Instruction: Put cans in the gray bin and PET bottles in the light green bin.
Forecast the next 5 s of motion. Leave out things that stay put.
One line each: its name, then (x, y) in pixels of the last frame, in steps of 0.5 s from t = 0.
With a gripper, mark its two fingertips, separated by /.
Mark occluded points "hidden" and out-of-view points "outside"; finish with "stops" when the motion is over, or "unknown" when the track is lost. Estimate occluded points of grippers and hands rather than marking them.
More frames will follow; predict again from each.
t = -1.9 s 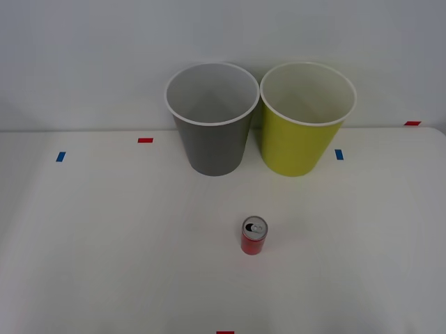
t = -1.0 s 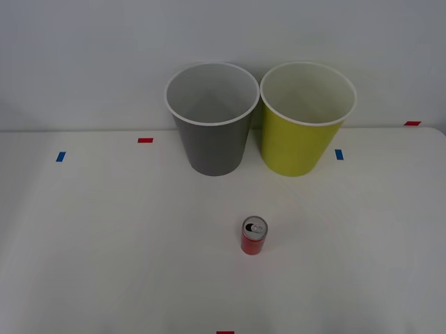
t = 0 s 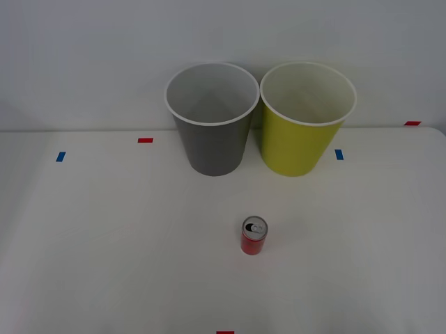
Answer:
robot's left gripper: outside outside outside (123, 304)/(74, 284) (167, 286)/(128, 256) (205, 279)/(170, 243) (231, 266)/(197, 231) (249, 262)/(215, 227) (259, 256)/(225, 222) (271, 247)/(237, 215) (277, 243)/(242, 212)

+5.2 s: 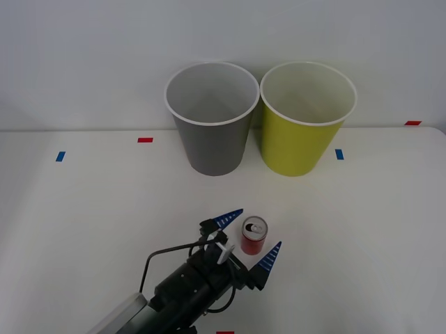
red soda can: (254, 235) (251, 230) (249, 226) (246, 219) (231, 191) (217, 162) (192, 128) (184, 86) (199, 55) (221, 48) (226, 46)
robot's left gripper: (279, 244)/(243, 213) (270, 231)/(255, 218) (263, 225)/(262, 224) (254, 208)/(253, 207) (242, 177)/(240, 176) (225, 151)/(224, 151) (203, 115)/(201, 114) (192, 68)/(190, 67) (212, 42)/(210, 42) (234, 36)/(233, 35) (235, 36)/(234, 36)

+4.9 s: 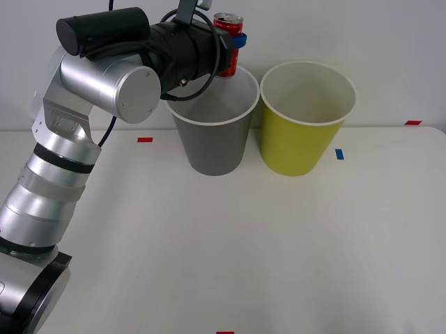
robot's left gripper: (236, 35)/(235, 34) (232, 40)/(230, 39) (244, 43)/(217, 33) (237, 28)/(192, 5) (215, 50)/(168, 26) (195, 110)/(148, 84) (184, 167)/(137, 142) (181, 188)/(133, 163) (173, 220)/(125, 198) (154, 261)/(105, 243) (131, 295)/(77, 280)

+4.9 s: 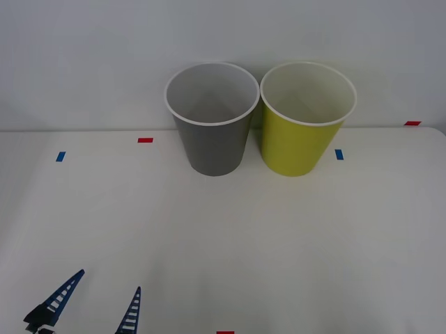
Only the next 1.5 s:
robot's left gripper: (135, 291)/(83, 275) (131, 314)/(73, 300) (135, 317)/(78, 301) (135, 317)/(77, 301)

